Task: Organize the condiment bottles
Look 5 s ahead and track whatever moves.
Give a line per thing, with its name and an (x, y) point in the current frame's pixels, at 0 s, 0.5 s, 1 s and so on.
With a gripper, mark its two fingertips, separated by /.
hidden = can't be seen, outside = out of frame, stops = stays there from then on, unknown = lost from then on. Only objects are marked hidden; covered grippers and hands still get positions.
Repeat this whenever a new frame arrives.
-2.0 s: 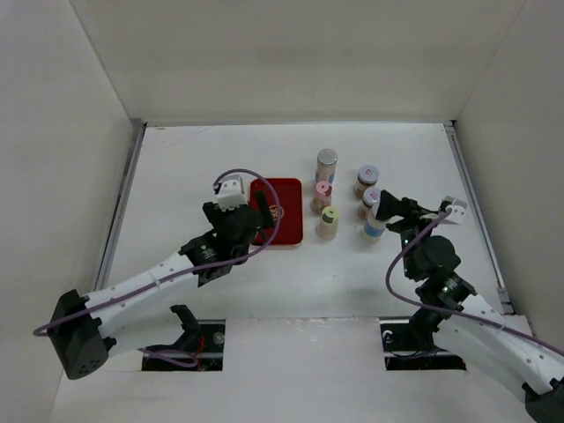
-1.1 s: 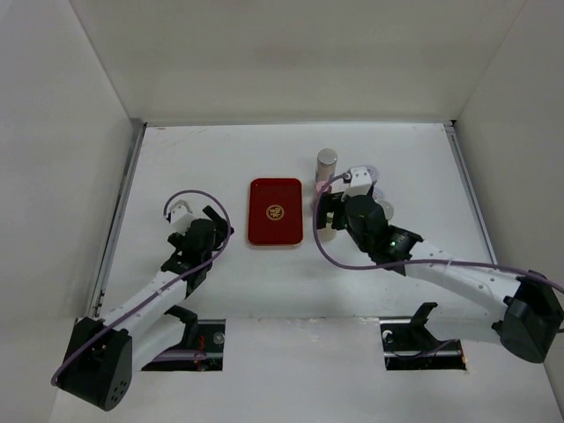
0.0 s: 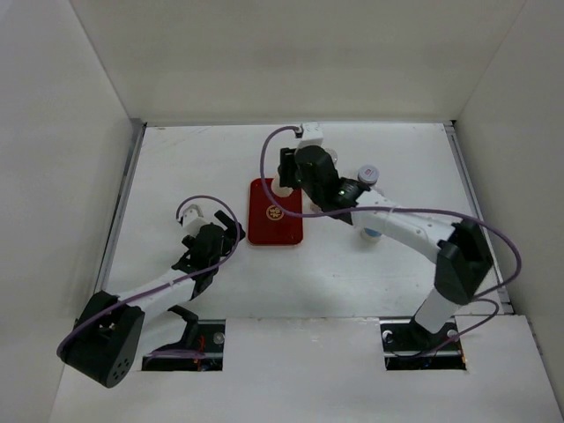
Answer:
yellow-capped bottle: (283, 181) (265, 191) stops
pink-capped bottle: (322, 197) (322, 197) (322, 197) (322, 197) (317, 191) (289, 179) (287, 185) stops
short white-lidded jar: (366, 181) (366, 181) (366, 181) (366, 181) (366, 181) (366, 181) (366, 181) hidden (366, 181) (366, 180) (373, 160)
robot's right gripper: (279, 168)/(296, 165) (257, 181)/(271, 177) (276, 180)/(299, 175) (314, 189)/(338, 189) (313, 184)/(328, 184) (284, 171)/(300, 170) (281, 174)/(304, 172) (324, 156)/(352, 159) (358, 162)/(386, 166) (355, 173)/(375, 174) (371, 150)/(392, 154)

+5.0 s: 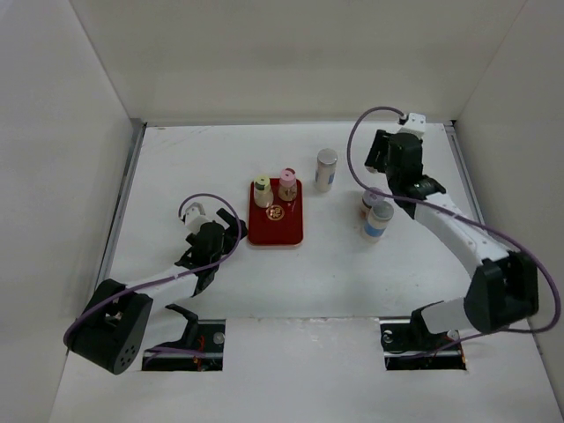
short white-lidded jar: (377, 159) (279, 204) (264, 208) stops
short white-lidded jar: (371, 203) (371, 203) (371, 203) (371, 203) (371, 203) (371, 203) (371, 203) (371, 203) (350, 197) (299, 199) (289, 203)
robot's right gripper: (371, 150)/(392, 154) (274, 199)/(293, 193) (254, 205)/(273, 198) (251, 205)/(270, 198) (255, 196)/(278, 188) (363, 169)/(391, 173) (360, 191)/(388, 194) (363, 191)/(383, 193) (361, 172)/(381, 175) (286, 190)/(305, 186) (277, 194)/(296, 189)

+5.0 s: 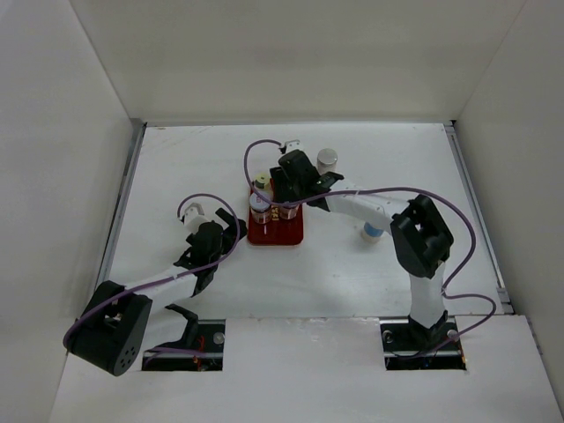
tall silver-lidded shaker with blue label: (325, 170) hidden (325, 170) (327, 174) (305, 192) (270, 218) (260, 224) stops
tall silver-lidded shaker with blue label: (376, 221) (376, 221) (376, 221) (376, 221) (376, 221) (376, 221) (376, 221) (376, 221) (372, 219) (312, 202) (296, 217)
robot's left gripper: (222, 238)/(243, 221) (218, 236)/(238, 219) (214, 220)/(234, 205) (214, 232)/(233, 220) (212, 215)/(230, 207) (211, 210)/(229, 202) (207, 212)/(224, 202) (205, 218)/(223, 206) (206, 220)/(224, 207) stops
robot's right gripper: (277, 194)/(296, 189) (285, 174)/(312, 169) (315, 164)/(342, 163) (321, 167)/(340, 166) (289, 188)/(309, 182) (255, 222)/(274, 213) (250, 221)/(278, 210) (371, 182)/(402, 191) (366, 209)/(386, 213) (302, 192)/(323, 191) (278, 214)/(299, 209)

